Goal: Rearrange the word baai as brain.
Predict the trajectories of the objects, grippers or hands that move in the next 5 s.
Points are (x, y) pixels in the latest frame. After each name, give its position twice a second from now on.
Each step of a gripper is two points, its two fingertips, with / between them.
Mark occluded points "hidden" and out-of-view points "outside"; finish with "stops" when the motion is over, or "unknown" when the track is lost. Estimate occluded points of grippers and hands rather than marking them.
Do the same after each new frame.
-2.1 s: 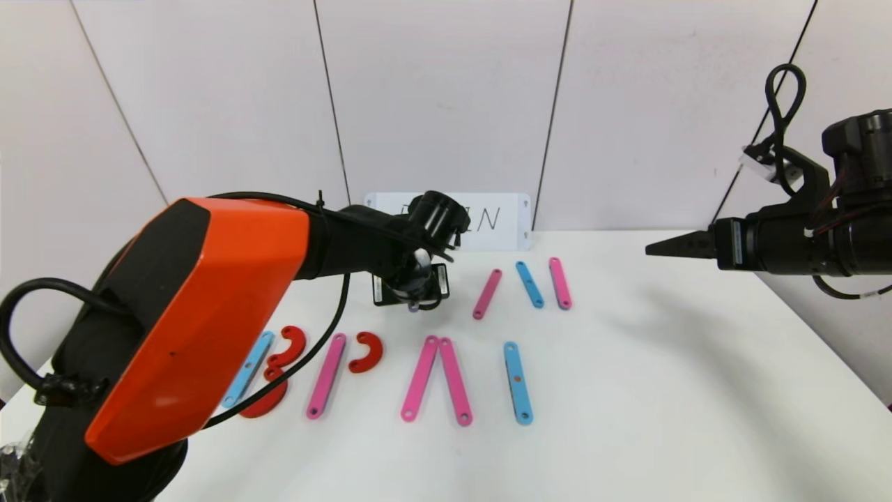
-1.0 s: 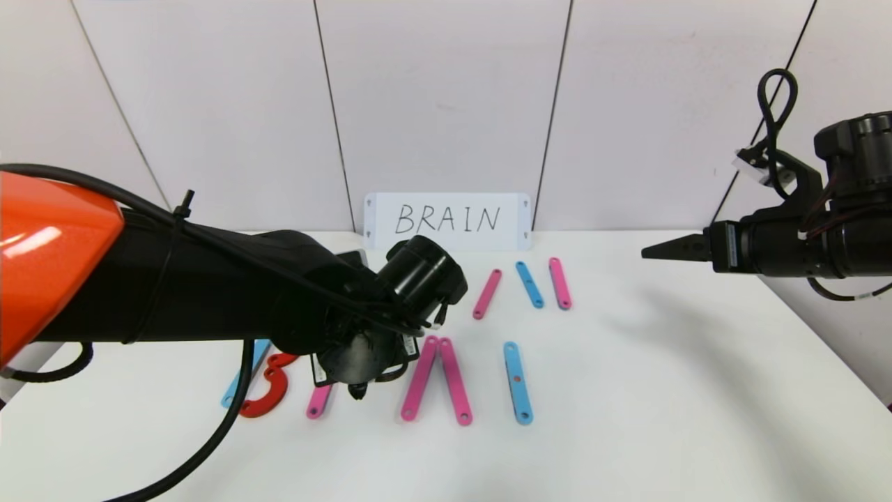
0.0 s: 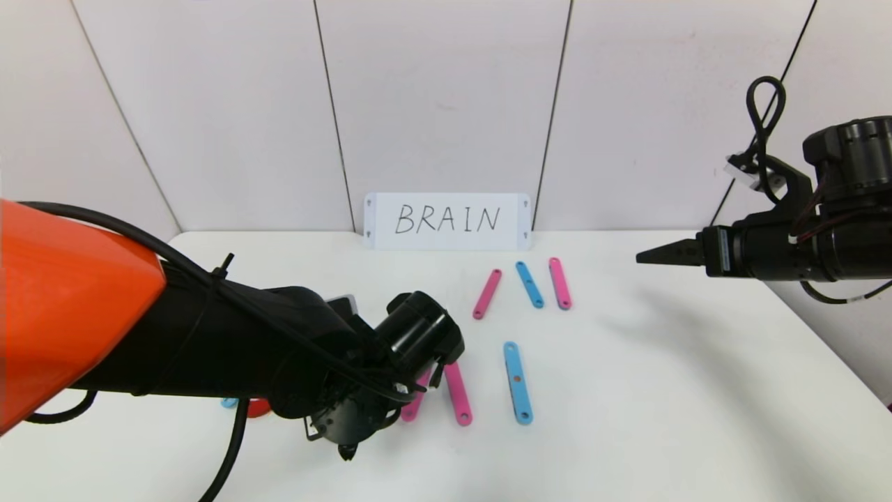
robot's left gripper: (353, 393)/(363, 389) (349, 400)/(359, 397) (348, 404)/(358, 402) (346, 403)/(362, 398) (323, 409)/(385, 392) (320, 411)/(392, 390) (329, 411)/(399, 388) (334, 401)/(401, 377) (338, 399)/(405, 375) (335, 386)/(404, 363) (308, 361)/(377, 342)

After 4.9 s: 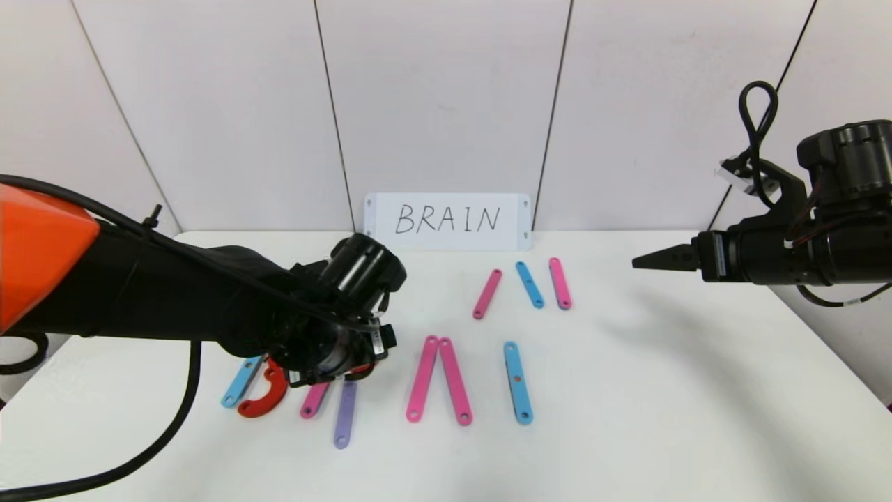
robot's left gripper: (312, 363)/(380, 343) (288, 370)/(360, 364) (292, 381)/(363, 374) (297, 390)/(367, 384) (306, 395)/(376, 388) (305, 392)/(374, 386) (292, 386)/(362, 382) (285, 385)/(355, 381) (276, 383)/(347, 378) (281, 369)/(352, 361) (271, 358)/(340, 349)
robot's right gripper: (643, 262)/(694, 265) (642, 263)/(692, 265) (642, 263)/(692, 266) (642, 263)/(692, 266) (641, 264)/(691, 267) (641, 264)/(691, 267) (640, 265)/(690, 268) (640, 265)/(690, 268) (640, 265)/(690, 268) (634, 271)/(684, 272) (593, 273)/(647, 265)

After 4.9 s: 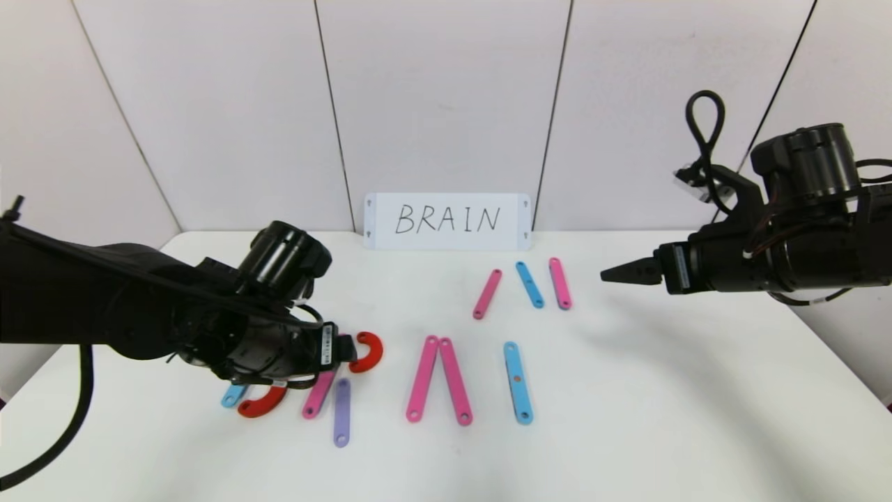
dark pink bar: (488, 294) (488, 294) (488, 294) (488, 294) (488, 294) (486, 294) (498, 292) (511, 289) (559, 327) (572, 360) (570, 367)
robot's left gripper: (276, 365)/(347, 355) (260, 329)/(318, 317) (250, 325)/(308, 312) (248, 324)/(306, 312) (248, 326)/(306, 313) (249, 327)/(307, 314) stops
robot's right gripper: (608, 274)/(659, 268) (549, 270)/(605, 259) (492, 274)/(547, 267) (475, 276)/(529, 272) (466, 285)/(517, 282) (474, 292)/(502, 289) (486, 291)/(493, 290) (511, 285)/(519, 284) (567, 331)/(577, 332) (571, 356)/(580, 357) (565, 363)/(582, 363)

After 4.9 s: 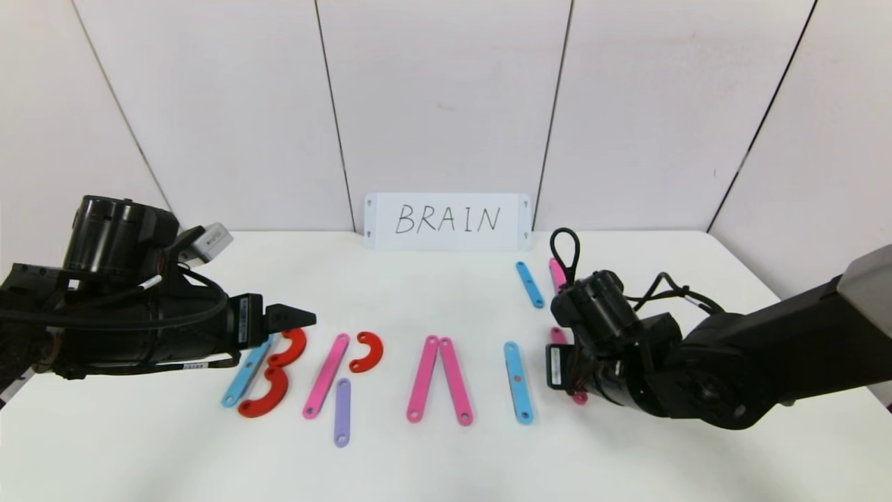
blue bar: (530, 284) (530, 284) (530, 284) (530, 284) (530, 284) (530, 284) (525, 286) (533, 291) (550, 298) (574, 316) (606, 348)
robot's right gripper: (567, 361)/(578, 362) (551, 361)/(602, 364) (534, 324)/(597, 325) (515, 281)/(569, 273) (503, 281)/(552, 274) (509, 287)/(545, 282) (524, 287)/(531, 285) (524, 287)/(531, 286) (538, 285)/(546, 284) (588, 326)/(596, 323) (624, 361)/(631, 359)

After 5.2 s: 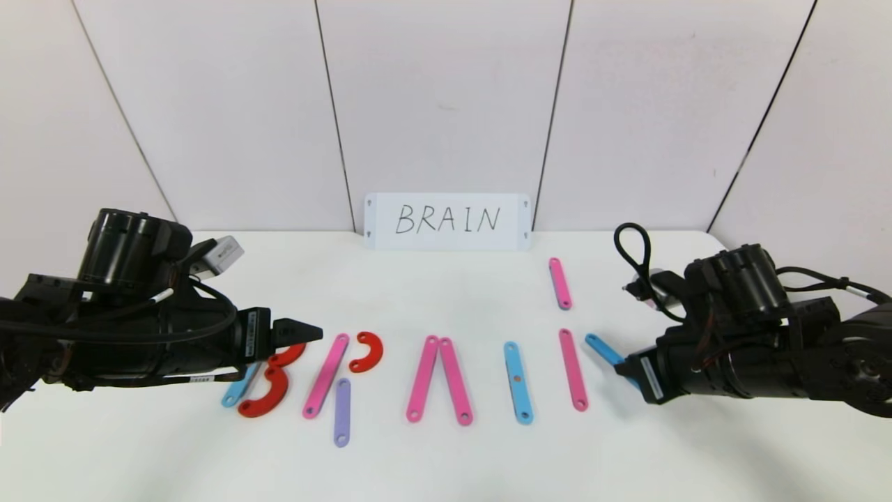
blue bar: (619, 361) (613, 362) (608, 362) (603, 363) stops
pink bar: (560, 283) (560, 283) (560, 283) (560, 283) (560, 283) (560, 283) (560, 283) (560, 283) (560, 283) (563, 279) (597, 296)
robot's right gripper: (624, 366)/(632, 363) (612, 361)/(619, 358) (611, 365)/(618, 362) (609, 363)/(616, 360) (596, 359)/(620, 351) (582, 351)/(634, 336) (561, 296)/(615, 288) (542, 282)/(592, 278) (552, 287)/(573, 285) (564, 285)/(571, 284) (599, 298)/(608, 297)

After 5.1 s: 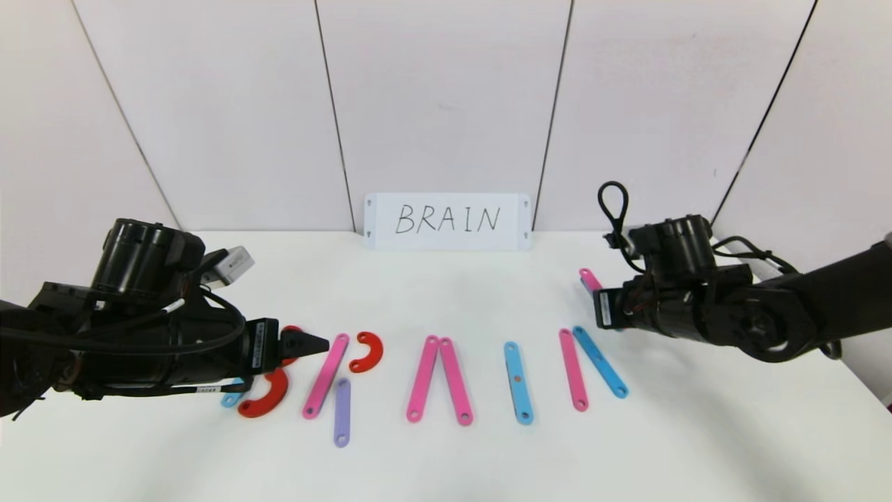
pink bar: (602, 298) (623, 332) (626, 345) (627, 350) (628, 355) stops
robot's right gripper: (605, 303)/(614, 302) (627, 335)/(636, 335) (627, 347)/(636, 348) (627, 351)/(636, 352) (627, 356)/(636, 357) (616, 359)/(654, 363) (605, 339)/(671, 348) (591, 326)/(653, 329) (555, 332)/(615, 328) (541, 332)/(599, 328) (538, 328)/(595, 325)

